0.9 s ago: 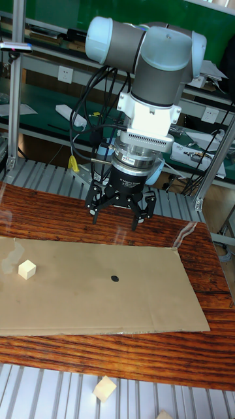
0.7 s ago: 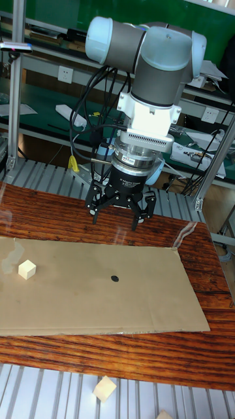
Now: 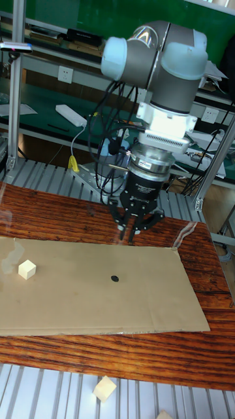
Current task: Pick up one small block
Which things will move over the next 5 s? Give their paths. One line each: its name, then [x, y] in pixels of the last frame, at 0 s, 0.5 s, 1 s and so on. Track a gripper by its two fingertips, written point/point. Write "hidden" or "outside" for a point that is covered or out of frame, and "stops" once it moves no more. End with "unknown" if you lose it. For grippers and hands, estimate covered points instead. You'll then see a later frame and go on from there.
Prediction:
black two-finger gripper: [121, 239]/[130, 242] [117, 236]/[120, 237] [101, 226]/[104, 227] [103, 228]/[106, 229] [85, 230]/[95, 230] [54, 230]/[75, 229] [27, 232]/[58, 228] [22, 242]/[53, 233] [22, 254]/[51, 241] [16, 262]/[47, 249] [10, 270]/[41, 256]

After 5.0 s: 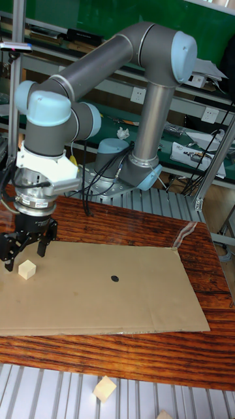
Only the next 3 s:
small wooden block: [27, 270] [27, 270] [27, 270] [31, 269] [48, 264] [64, 262] [75, 265]
black two-finger gripper: [10, 270]/[41, 256] [10, 272]/[41, 257] [14, 276]/[40, 261] [23, 277]/[41, 267] [40, 272]/[57, 267] [56, 268]/[72, 267] [66, 271]/[83, 272]

